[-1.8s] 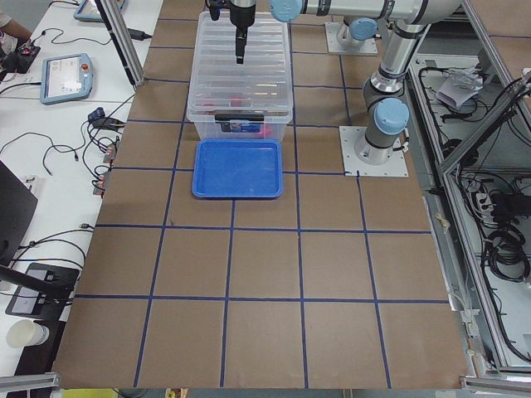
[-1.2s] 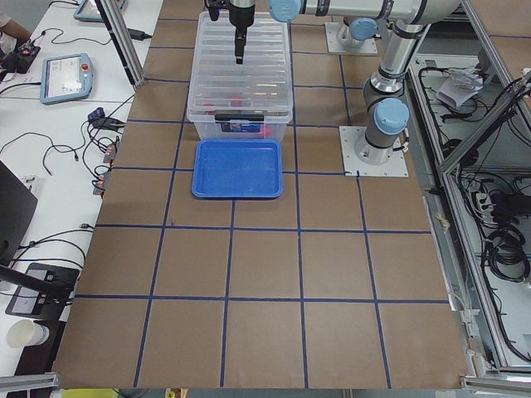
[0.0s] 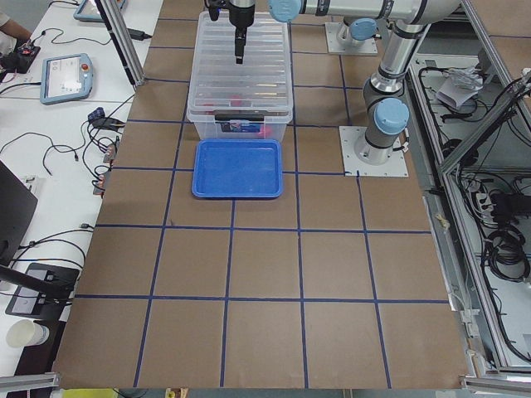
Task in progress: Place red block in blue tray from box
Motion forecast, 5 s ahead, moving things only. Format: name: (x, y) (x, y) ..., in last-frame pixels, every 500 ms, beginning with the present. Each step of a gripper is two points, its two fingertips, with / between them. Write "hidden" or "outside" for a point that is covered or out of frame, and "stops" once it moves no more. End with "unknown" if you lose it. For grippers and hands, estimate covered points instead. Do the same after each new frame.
clear plastic box lid: (241, 61) (241, 61) (241, 61) (242, 57) (242, 53) (242, 48) (243, 38) (243, 31) (244, 29) stops
robot's left gripper: (239, 65)/(241, 48) (239, 65)/(241, 49) (239, 66)/(241, 49) (239, 66)/(241, 49) (239, 66)/(241, 50) (239, 66)/(241, 50) (239, 67)/(241, 50) (239, 66)/(241, 49) (229, 54)/(231, 38) (229, 82)/(231, 66) (232, 101)/(233, 85)
robot's right gripper: (251, 8)/outside (248, 14)/(250, 3) (247, 18)/(249, 7) (246, 20)/(249, 9) (245, 16)/(248, 5) (244, 8)/outside outside outside outside outside outside

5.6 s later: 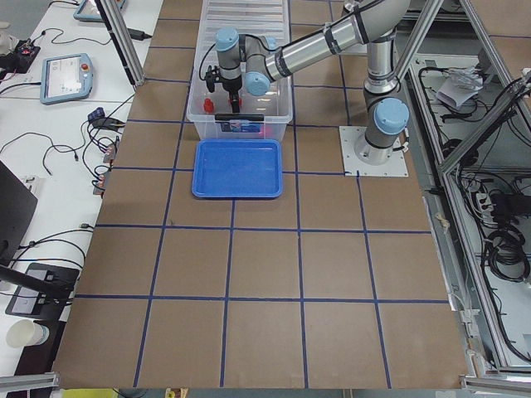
red block: hidden hidden hidden hidden (230, 105) (228, 114) (228, 132) (228, 155) (228, 172) stops
robot's left gripper: (237, 117)/(234, 101) (239, 125)/(235, 110) (238, 125)/(236, 119) (231, 118)/(230, 112) (234, 98)/(233, 92) (228, 108)/(228, 101) (229, 151)/(229, 143) (229, 174)/(230, 165) (232, 164)/(233, 145) (232, 128)/(234, 107) (240, 79)/(241, 62)

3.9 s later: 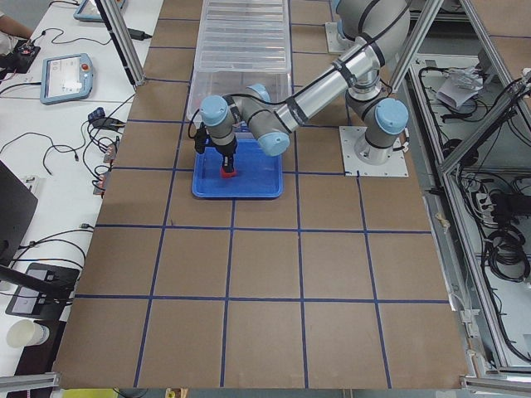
clear plastic box lid: (244, 27) (244, 27) (244, 27) (244, 27) (243, 31) (243, 37) (242, 49) (241, 56) (241, 59) stops
robot's left gripper: (232, 170)/(233, 153) (232, 138)/(234, 117) (238, 87)/(239, 69) (245, 60)/(247, 44) (249, 52)/(252, 36) (251, 56)/(254, 41) stops
robot's right gripper: outside outside outside outside outside outside (247, 6)/outside (246, 14)/(250, 2) (246, 14)/(250, 2) (253, 0)/outside outside

